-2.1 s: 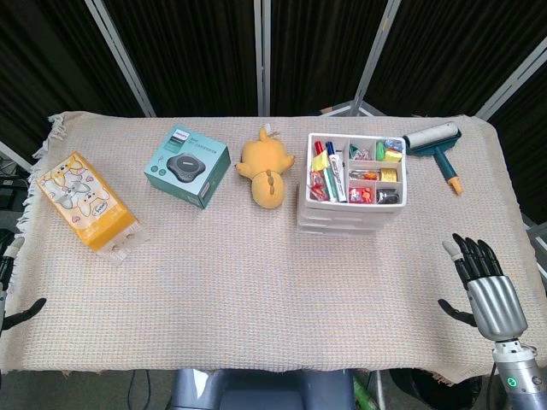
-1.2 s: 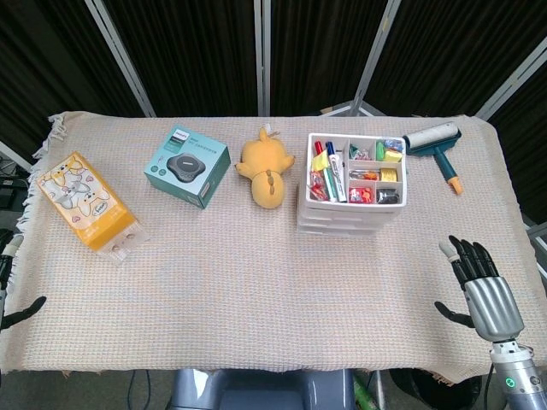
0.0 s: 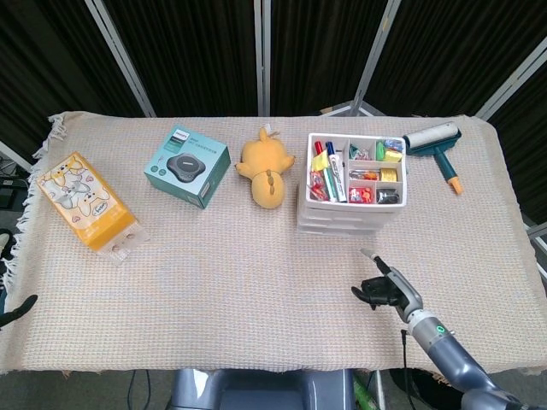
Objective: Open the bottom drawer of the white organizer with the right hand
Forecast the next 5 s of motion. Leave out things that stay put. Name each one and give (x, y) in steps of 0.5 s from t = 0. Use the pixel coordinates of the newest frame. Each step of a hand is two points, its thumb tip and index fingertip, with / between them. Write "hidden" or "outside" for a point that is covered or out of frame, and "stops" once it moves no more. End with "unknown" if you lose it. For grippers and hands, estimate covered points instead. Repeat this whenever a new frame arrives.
left robot hand: (36, 296)/(6, 236) (37, 295)/(8, 234) (37, 294)/(8, 233) (40, 293)/(12, 232) (45, 296)/(19, 233) (45, 296)/(21, 234) (46, 297)/(22, 235) (47, 298)/(23, 235) (48, 299)/(25, 236) stops
right robot hand: (353, 289)/(362, 250) (329, 271)/(335, 247) (317, 259)/(322, 241) (318, 250)/(323, 236) (324, 243)/(330, 232) (320, 243)/(320, 236) (328, 241)/(330, 233) (325, 235)/(328, 230) (325, 237)/(327, 232) (326, 242)/(327, 237) (324, 250)/(327, 244)

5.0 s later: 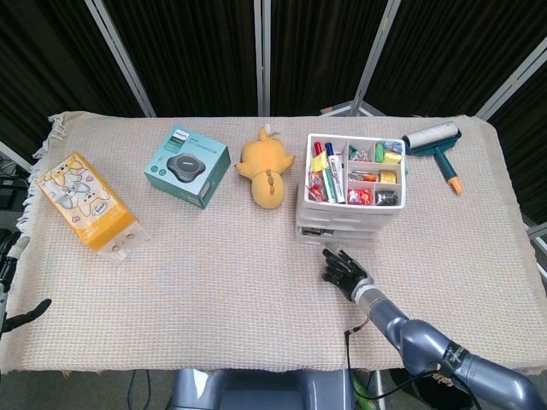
clear plastic drawer: (336, 233) (336, 233) (336, 233) (336, 233) (336, 233) (336, 236) (336, 244) (335, 251) stops
small green block: (327, 231) (327, 231) (327, 231) (327, 231) (327, 231) (328, 236) (328, 248) (326, 257) stops
left robot hand: (50, 301)/(27, 238) (50, 302)/(27, 239) (52, 303)/(29, 241) (51, 302)/(28, 241) (52, 302)/(29, 241) (52, 302)/(29, 240) (53, 302)/(31, 240) (54, 302)/(32, 241) (52, 302)/(30, 241) (48, 301)/(23, 239) (42, 298)/(12, 237)
right robot hand: (324, 250)/(327, 244) (327, 261)/(329, 252) (341, 270)/(347, 249) (362, 268)/(369, 240) (359, 266)/(364, 237) (355, 265)/(360, 242) (355, 266)/(358, 255) (354, 277)/(354, 268) (351, 285)/(352, 278) (346, 288)/(347, 270) (351, 274)/(353, 247)

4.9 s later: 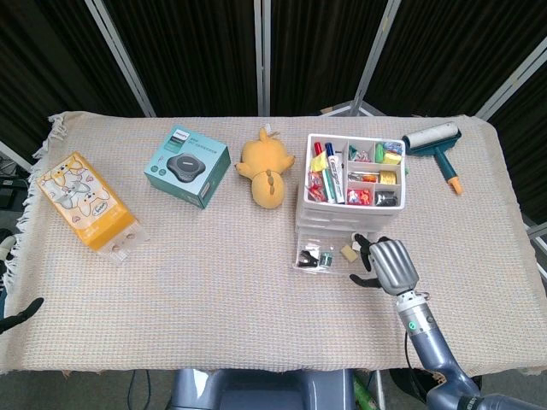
left robot hand: (42, 299)/(13, 237) (40, 296)/(10, 235) (41, 291)/(11, 230) (42, 289)/(12, 228) stops
right robot hand: (351, 276)/(356, 248) (350, 266)/(341, 244) (337, 264)/(326, 254) (326, 264)/(313, 256) (319, 265)/(309, 257) (314, 264)/(307, 257) (309, 262)/(310, 255) (309, 263)/(312, 256) stops

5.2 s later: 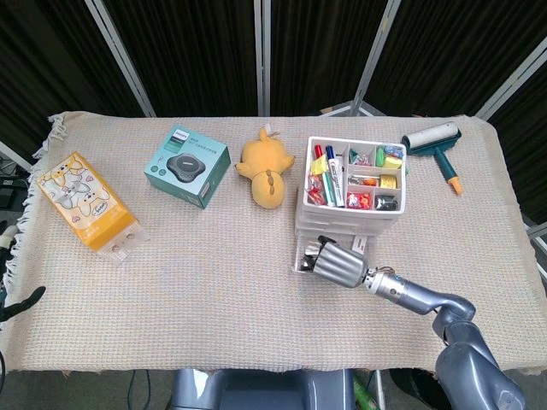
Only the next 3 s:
left robot hand: (44, 288)/(15, 227) (40, 290)/(9, 230) (38, 295)/(5, 234) (39, 300)/(3, 239) (40, 300)/(7, 239) (42, 301)/(10, 240) (43, 302)/(13, 240)
right robot hand: (309, 265)/(314, 260) (322, 260)/(324, 256) (352, 258)/(354, 255) (393, 262)/(397, 255) (417, 264)/(431, 239) (441, 266)/(466, 224) (460, 268)/(493, 211)

